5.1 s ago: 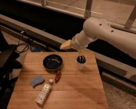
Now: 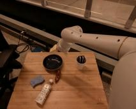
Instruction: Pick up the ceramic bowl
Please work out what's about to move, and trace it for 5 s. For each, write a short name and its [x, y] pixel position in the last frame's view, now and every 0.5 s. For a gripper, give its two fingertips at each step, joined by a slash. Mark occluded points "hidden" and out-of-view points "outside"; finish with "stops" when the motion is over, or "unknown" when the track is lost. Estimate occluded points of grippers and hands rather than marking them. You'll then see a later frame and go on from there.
dark ceramic bowl: [53, 63] [53, 63] [53, 63] [53, 63] [53, 63] [53, 63] [53, 63] [53, 63] [53, 63] [52, 63] [49, 63]
robot's right gripper: [52, 52]/[66, 56] [51, 53]/[65, 56] [51, 54]/[65, 57] [51, 56]/[65, 59] [55, 59]/[68, 63] [55, 60]/[67, 64] [54, 61]/[66, 65] [53, 62]/[65, 66] [52, 64]/[63, 68] [54, 66]/[60, 68] [56, 65]/[58, 66]

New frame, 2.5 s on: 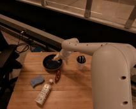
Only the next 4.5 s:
dark ceramic bowl: [53, 63] [53, 63] [53, 63] [53, 63] [52, 63] [49, 63] [47, 62] [46, 60] [45, 58] [44, 57]
robot's right gripper: [55, 60]/[67, 64] [54, 61]/[66, 65] [53, 62]/[65, 66] [52, 64]/[63, 68] [54, 66]/[60, 68] [56, 65]/[58, 66] [55, 63]/[57, 63] [55, 60]/[57, 61] [55, 59]/[57, 60] [55, 58]/[57, 58]

